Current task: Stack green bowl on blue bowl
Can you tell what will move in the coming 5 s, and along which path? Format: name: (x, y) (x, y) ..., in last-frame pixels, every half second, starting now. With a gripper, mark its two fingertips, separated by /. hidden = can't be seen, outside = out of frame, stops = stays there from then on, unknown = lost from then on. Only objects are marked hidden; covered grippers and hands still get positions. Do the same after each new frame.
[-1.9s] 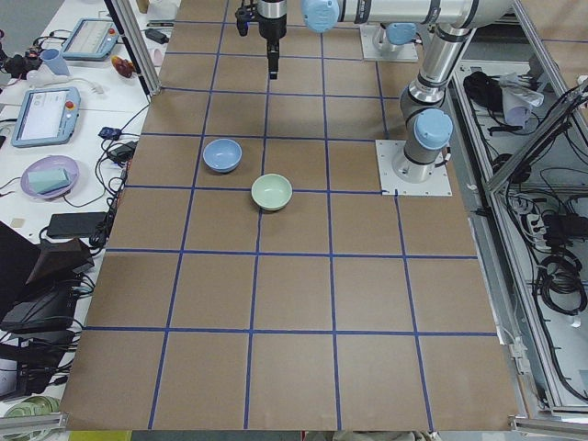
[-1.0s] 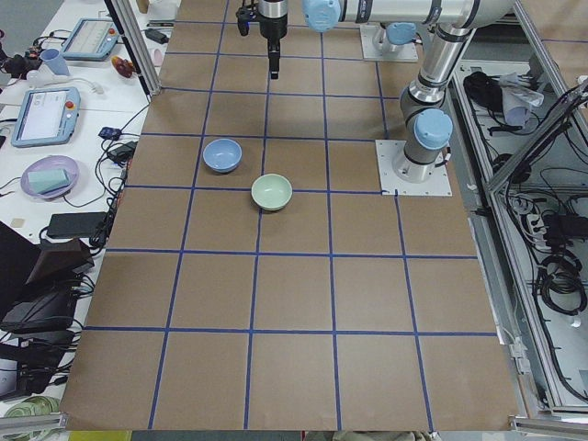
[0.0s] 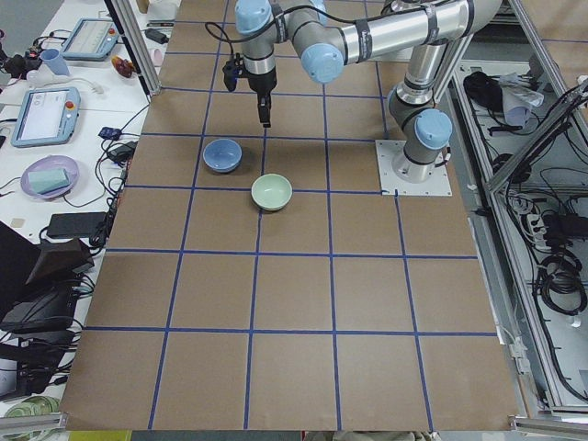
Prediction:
black gripper: (266, 128)/(266, 121) (267, 158)/(267, 151) (268, 189)/(268, 181) (268, 220)/(268, 210) stops

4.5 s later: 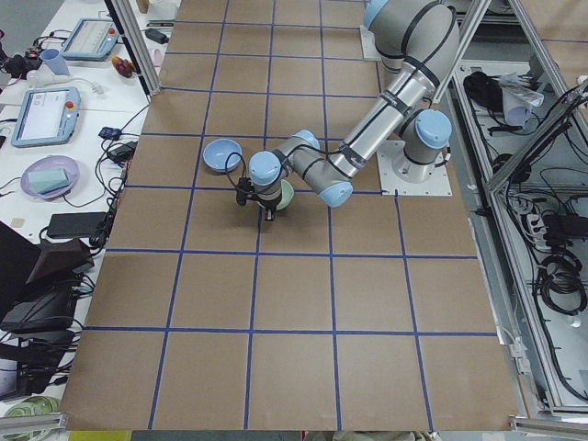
green bowl: (274, 193) (272, 190) (255, 177) (241, 166) (229, 157) (216, 147) (215, 146) (215, 146) (216, 147) (218, 150) (221, 153)
black gripper: (270, 220)/(270, 210) (268, 220)/(268, 210) (251, 208)/(251, 199) (238, 196)/(239, 187) (227, 184)/(228, 176) (216, 172)/(217, 165) (215, 170)/(216, 163) (216, 171)/(217, 163) (217, 171)/(218, 163) stops

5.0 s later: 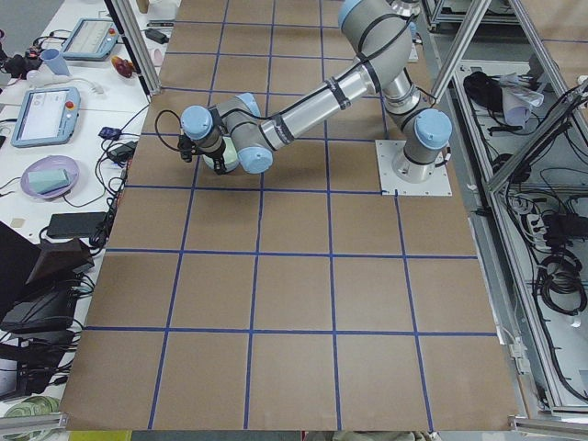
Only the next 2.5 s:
black gripper: (220, 174)/(220, 164) (229, 138)/(229, 130) (238, 103)/(238, 96) (246, 77)/(246, 71) (251, 75)/(252, 70) (257, 74)/(257, 69)

